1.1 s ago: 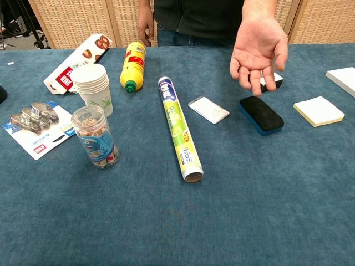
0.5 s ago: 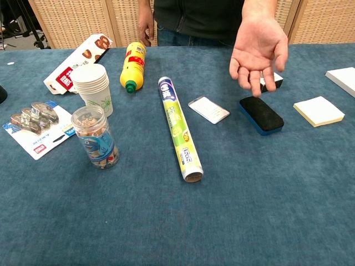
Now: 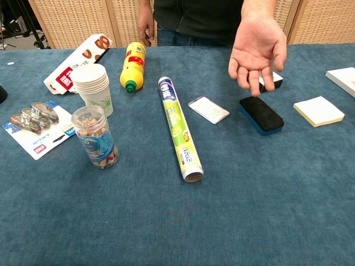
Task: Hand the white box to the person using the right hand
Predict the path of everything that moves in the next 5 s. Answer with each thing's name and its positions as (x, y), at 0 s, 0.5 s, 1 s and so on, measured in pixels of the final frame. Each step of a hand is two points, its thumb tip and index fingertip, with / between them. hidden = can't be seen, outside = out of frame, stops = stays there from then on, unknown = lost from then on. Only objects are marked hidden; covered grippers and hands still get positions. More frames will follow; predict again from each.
long white box: (349, 83) (349, 83) (349, 83) (352, 85) (354, 81) hidden hidden hidden (333, 11) (278, 34) (278, 33)
black five-fingered robot hand: outside (340, 93)/(352, 59) (343, 99)/(354, 68) (353, 106)/(354, 75) outside outside outside outside outside (295, 66)/(265, 7) (298, 63)/(313, 0)
human hand on the right: (279, 70)/(270, 90) (281, 67)/(273, 87) (282, 66)/(273, 86) (281, 67)/(273, 87) (282, 68)/(274, 89) (283, 69)/(275, 90) (285, 70)/(277, 90) (288, 69)/(280, 89) (289, 68)/(281, 88) (284, 62)/(276, 81) (282, 48)/(274, 65)

